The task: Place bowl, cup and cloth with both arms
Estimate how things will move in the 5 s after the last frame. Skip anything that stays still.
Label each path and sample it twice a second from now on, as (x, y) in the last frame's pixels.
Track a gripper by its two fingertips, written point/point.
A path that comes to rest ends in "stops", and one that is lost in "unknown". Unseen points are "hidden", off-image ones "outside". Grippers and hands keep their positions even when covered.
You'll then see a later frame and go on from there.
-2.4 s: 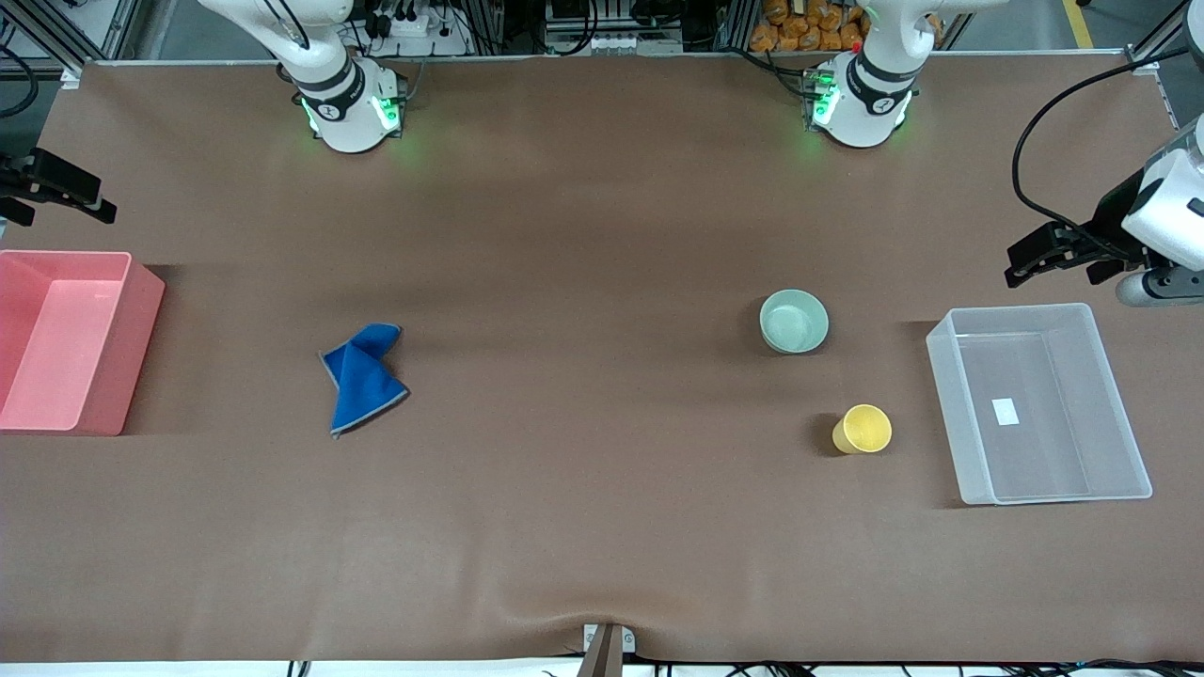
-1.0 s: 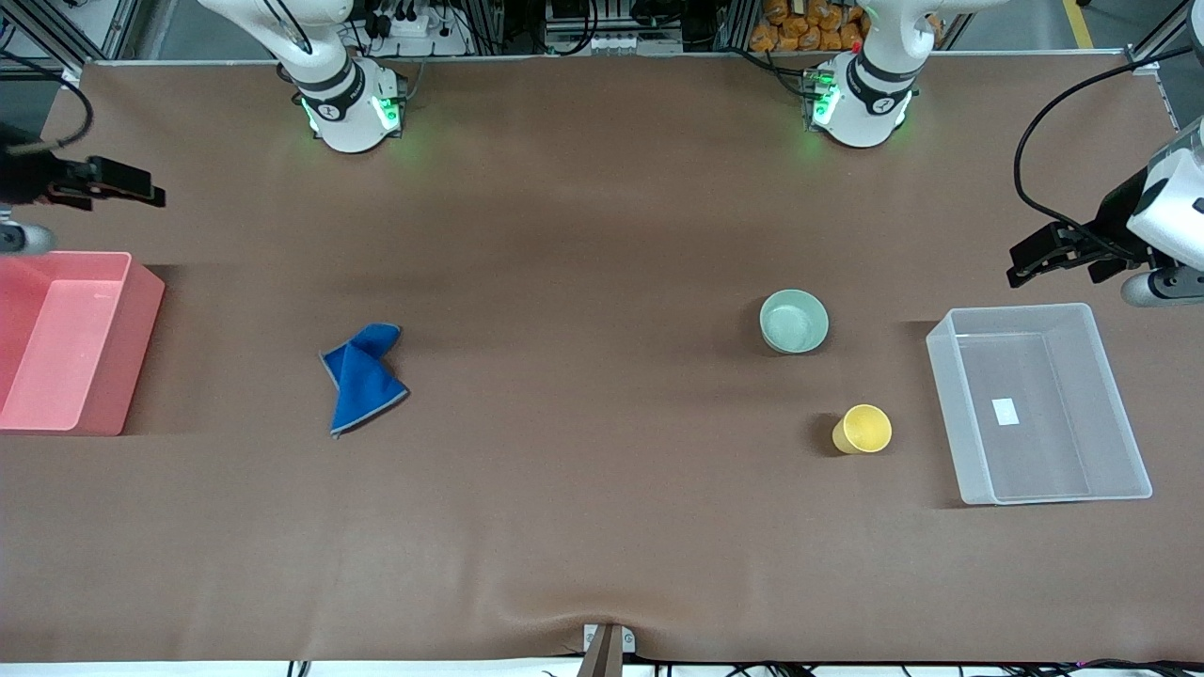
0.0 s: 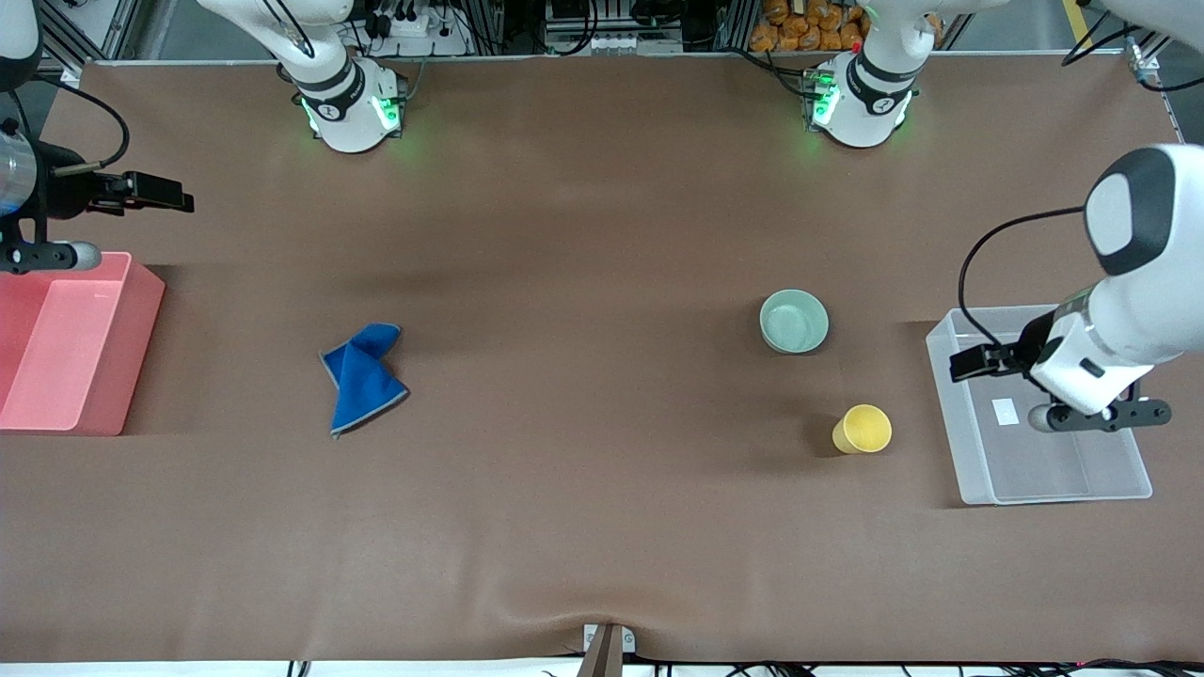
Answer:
yellow cup: (862, 431) (862, 431) (862, 431) (862, 431) (862, 431) (866, 435) (881, 443) (961, 429) (1034, 428) (1031, 436) (1021, 448)
robot's left gripper: (956, 374)/(1021, 370) (932, 406)/(992, 402) (905, 427)/(961, 423) (880, 433)/(932, 428) (873, 435)/(914, 431) (889, 435)/(894, 434) (904, 440)/(906, 439) (992, 423)/(994, 423) (1069, 424)/(1071, 424) (1061, 436)/(1063, 436) (1050, 448)/(1052, 448)
robot's right gripper: (126, 208)/(190, 204) (133, 217)/(196, 214) (144, 227)/(204, 225) (144, 227)/(204, 225) (162, 253)/(220, 253) (194, 270)/(248, 277) (194, 271)/(248, 277) (195, 274)/(249, 280) (220, 303)/(275, 307) (251, 361)/(302, 366) (270, 356)/(317, 362)

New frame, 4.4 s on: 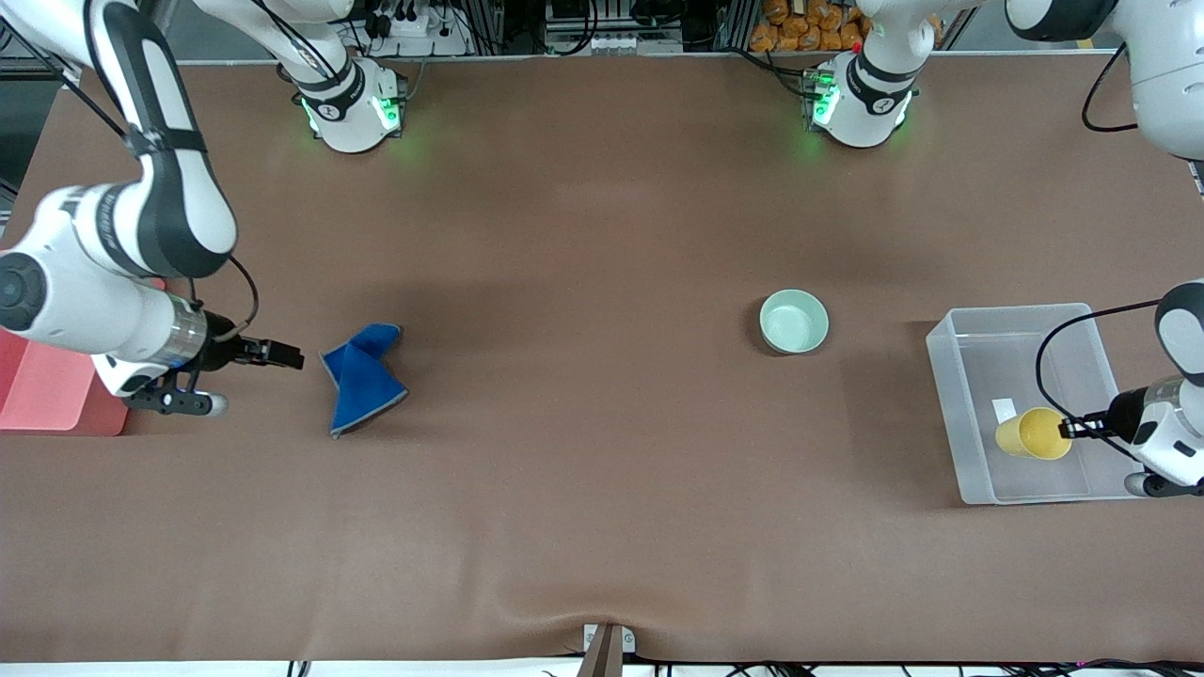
blue cloth: (363, 378) (363, 378) (363, 378) (363, 378) (365, 378) (360, 378) (311, 377) (261, 377) (183, 357) (74, 316) (9, 301)
robot's left gripper: (1063, 432)/(1065, 432) (1051, 446)/(1053, 446) (1042, 453)/(1043, 453) (1036, 457)/(1051, 456) (1050, 440)/(1077, 439) (1038, 401)/(1072, 401) (945, 344)/(980, 345) (863, 318)/(896, 319) (836, 317)/(869, 317) (819, 322)/(853, 321) (810, 331)/(838, 328)
robot's right gripper: (247, 358)/(299, 363) (265, 355)/(313, 361) (289, 362)/(331, 372) (312, 367)/(352, 381) (339, 374)/(363, 382) (355, 377)/(355, 378) (326, 366)/(327, 366) (249, 361)/(250, 361) (145, 358)/(146, 358) outside outside

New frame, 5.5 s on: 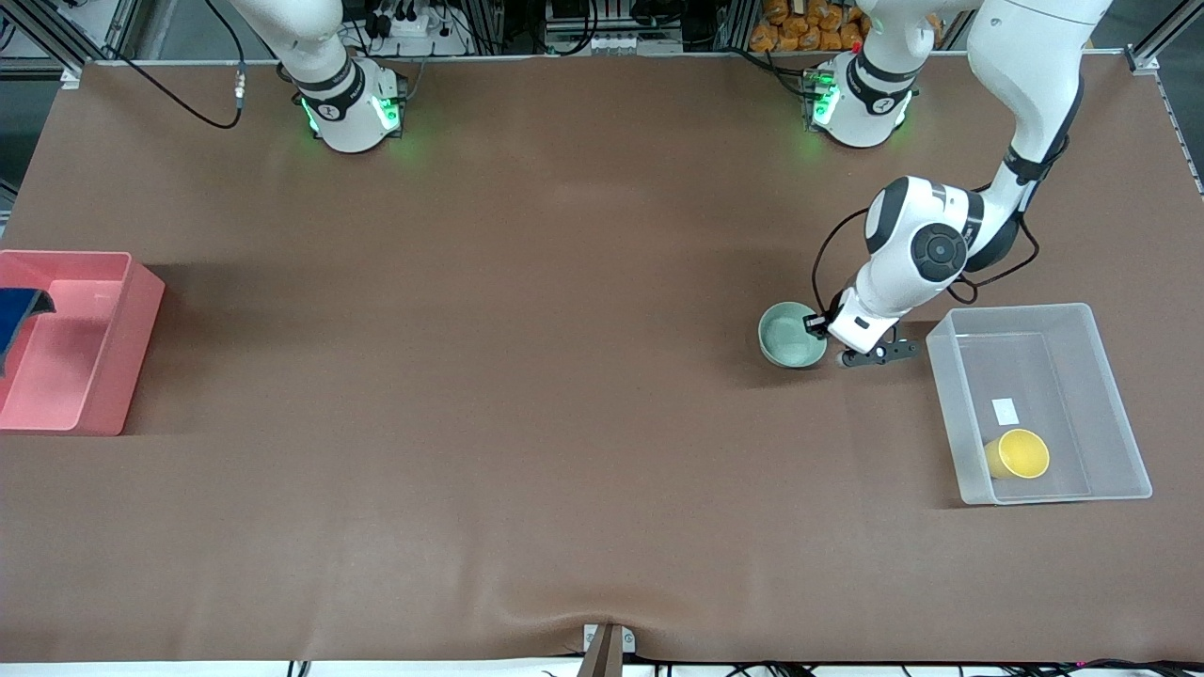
pale green bowl: (792, 335) (811, 352) (894, 369) (1017, 353) (1042, 362) (1027, 368) (1013, 371) (1003, 372) stops
blue cloth: (8, 322) (14, 331) (20, 328) (40, 317) (61, 313) (48, 331) (31, 345) (20, 357) (56, 369) stops
robot's left gripper: (818, 334)/(822, 334) (835, 345)/(837, 344) (931, 362)/(932, 362) (1060, 351)/(1061, 351) (1077, 357)/(1079, 356) (1059, 364)/(1061, 364) (1034, 369)/(1036, 369) (1029, 370)/(1049, 370) (1058, 377)/(1093, 378) (1041, 376)/(1104, 380) (995, 370)/(1059, 367)
robot's right gripper: outside outside outside (11, 302)/(12, 302) (45, 298)/(45, 298) (22, 319)/(23, 318) (3, 326)/(4, 326) outside outside outside outside/(24, 289)

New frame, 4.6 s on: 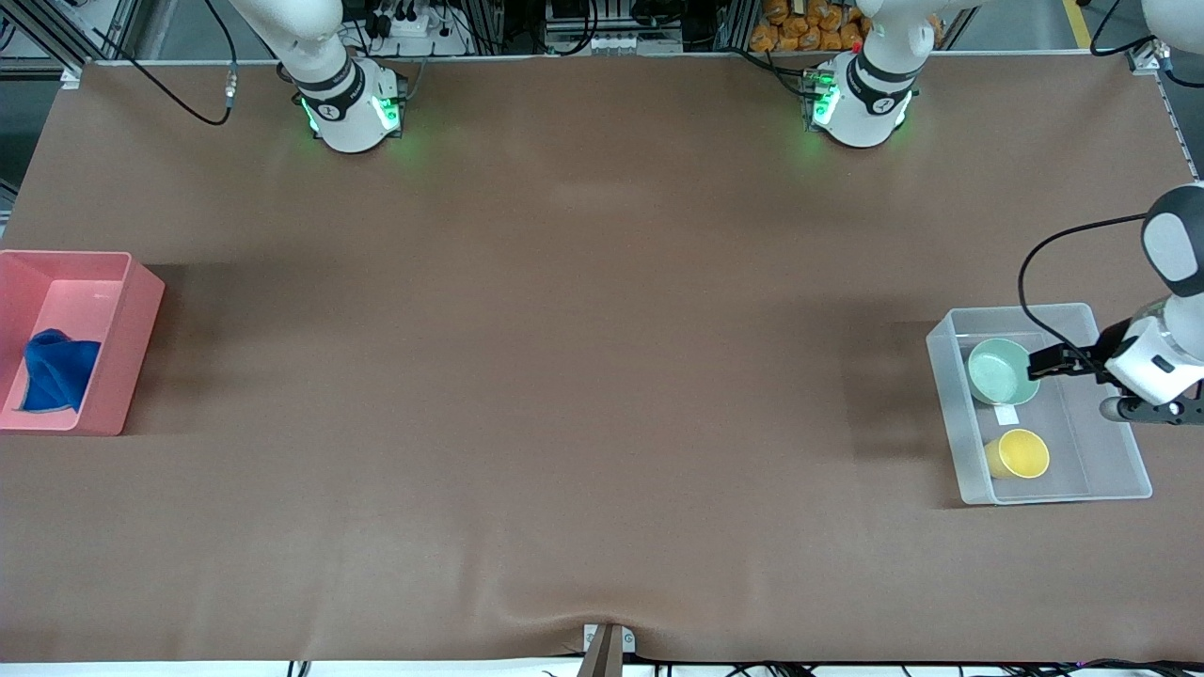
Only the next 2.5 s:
robot's left gripper: (1033, 375)/(1095, 377) (996, 368)/(1061, 364) (1015, 314)/(1086, 310) (1022, 272)/(1096, 269) (1035, 300)/(1112, 297) (1032, 303)/(1108, 301)
robot's right gripper: outside outside/(37, 287) (69, 261)/(138, 268) (29, 218)/(109, 227) (56, 219)/(139, 223) (40, 216)/(117, 215)

